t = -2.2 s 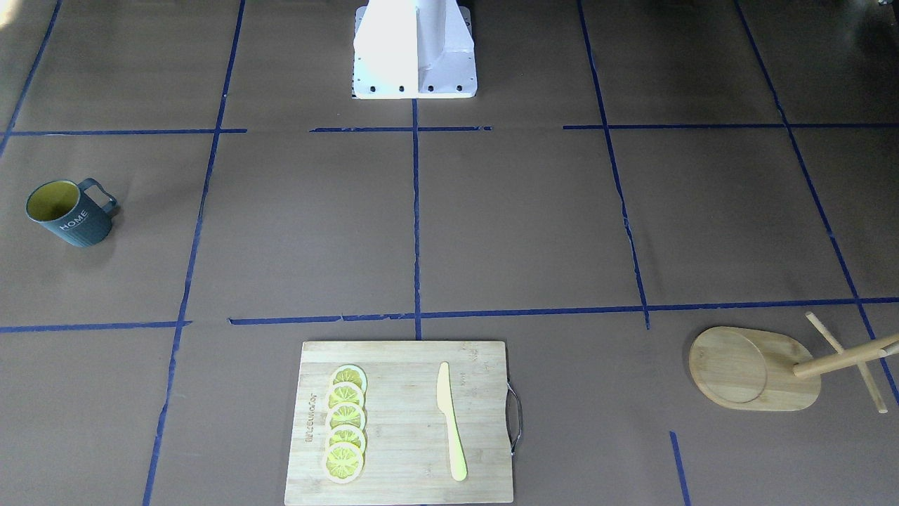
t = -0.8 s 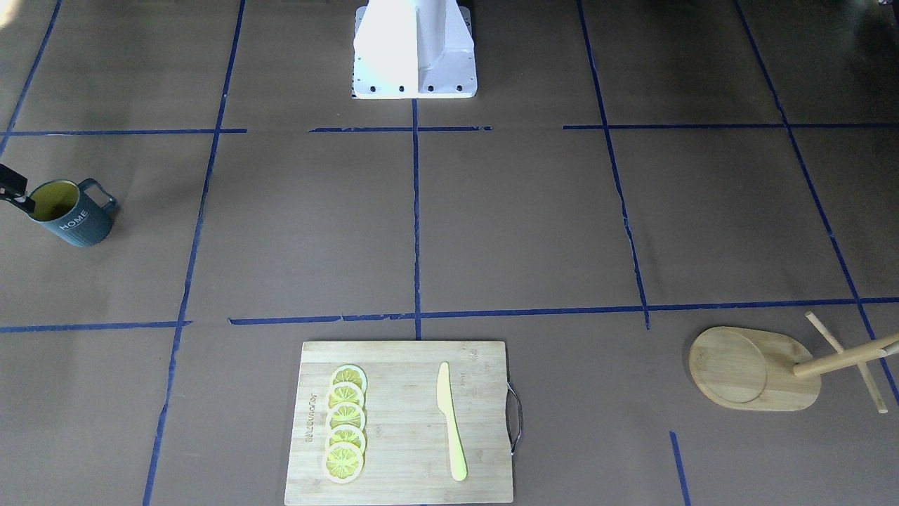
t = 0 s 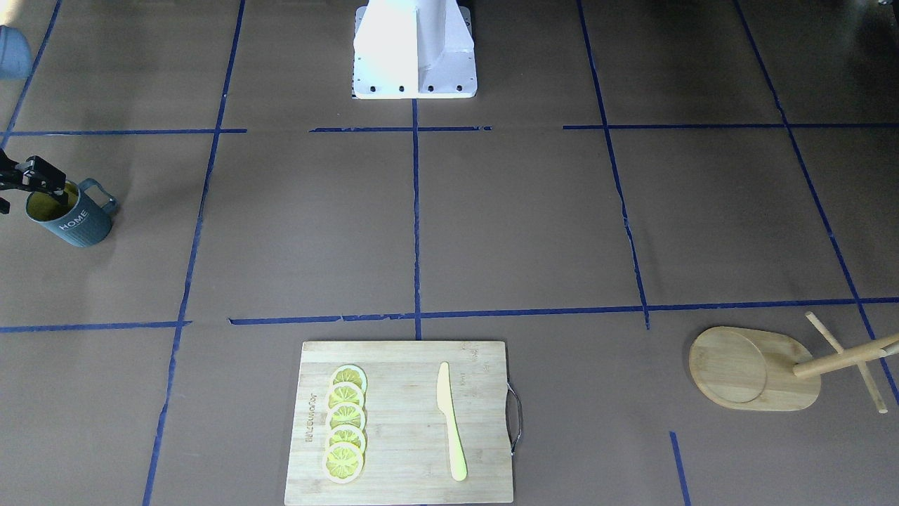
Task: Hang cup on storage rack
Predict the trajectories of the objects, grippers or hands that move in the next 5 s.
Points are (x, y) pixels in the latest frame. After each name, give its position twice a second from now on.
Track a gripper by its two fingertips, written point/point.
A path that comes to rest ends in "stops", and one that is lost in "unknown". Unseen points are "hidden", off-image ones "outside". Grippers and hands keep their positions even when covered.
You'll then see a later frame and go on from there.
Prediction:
blue mug: (72, 212) (76, 208) (79, 203) (105, 207) (159, 217) (271, 212) (374, 207) (390, 209) (407, 210) (423, 212) (423, 212)
robot's right gripper: (62, 200)/(8, 208) (68, 203)/(26, 210) (53, 209)/(50, 209) (68, 211)/(66, 212) (136, 226)/(133, 226) (262, 217)/(260, 217) (360, 201)/(358, 201) (404, 199)/(402, 198) (417, 199)/(395, 190) (412, 189)/(362, 174) (274, 230)/(213, 226)

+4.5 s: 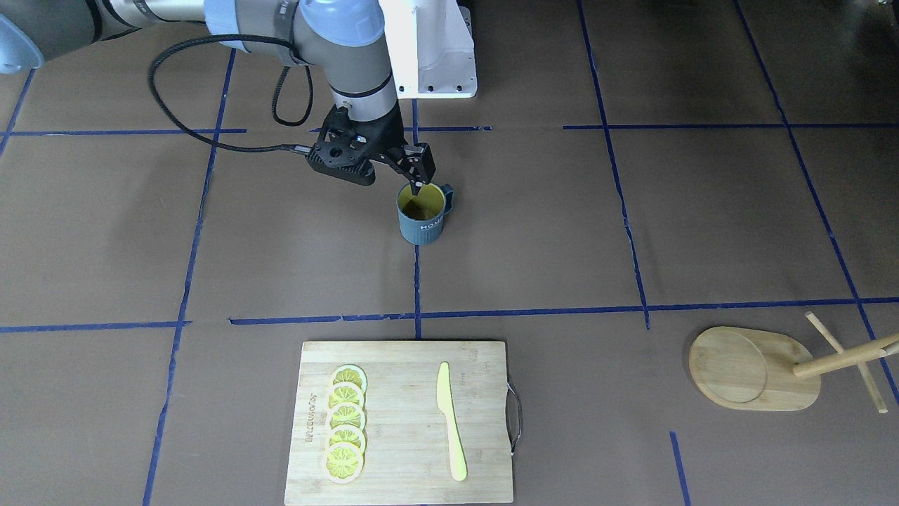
robot's left gripper: outside outside outside outside outside/(868, 186) (774, 222)/(729, 188) (617, 223)/(583, 184) (510, 214)/(482, 175) (468, 203)/(443, 166) (455, 209)/(429, 176) (450, 214)/(425, 182)
robot's right gripper: (413, 188)/(363, 174) (276, 230)/(216, 225) (87, 244)/(17, 255) outside outside stops

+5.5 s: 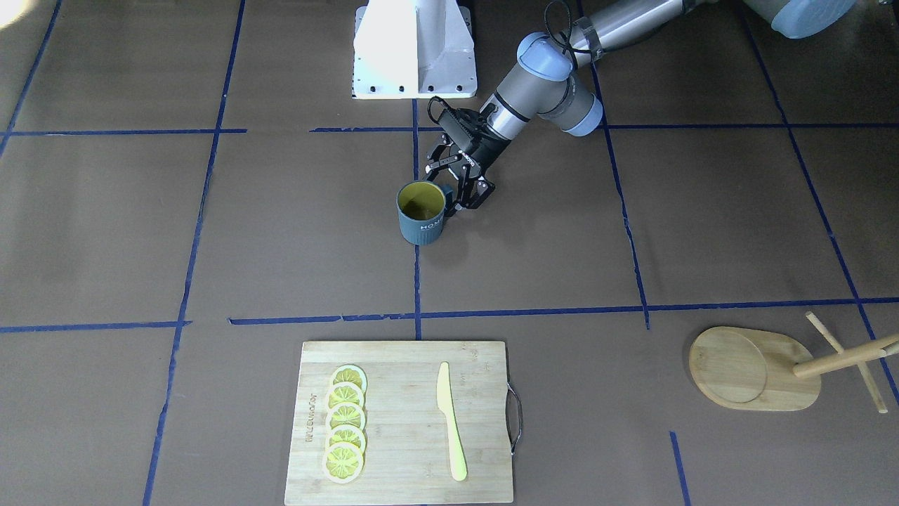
blue mug: (423, 212) (413, 206) (408, 200) (446, 222) (498, 253) (575, 284) (675, 314) (776, 345) (840, 361) (855, 358) (868, 356)
robot's left gripper: (447, 216)/(425, 188) (435, 211)/(429, 203) (426, 203)/(419, 195) (436, 212)/(427, 204) (462, 231)/(455, 226) (533, 252)/(539, 251) (658, 282)/(674, 284) (768, 315)/(789, 318) (819, 319)/(842, 321) (834, 310)/(856, 312) (855, 317)/(877, 318)

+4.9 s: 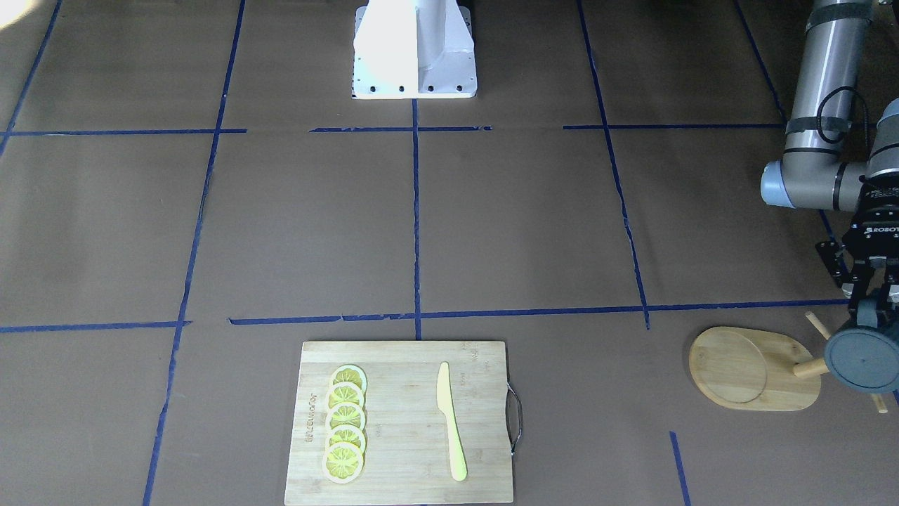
robot's left gripper: (852, 316)/(874, 318) (860, 318)/(881, 320) (853, 318)/(874, 320) (825, 307)/outside (830, 286)/outside (834, 226)/outside (832, 214)/(867, 189) outside/(881, 206) outside outside outside

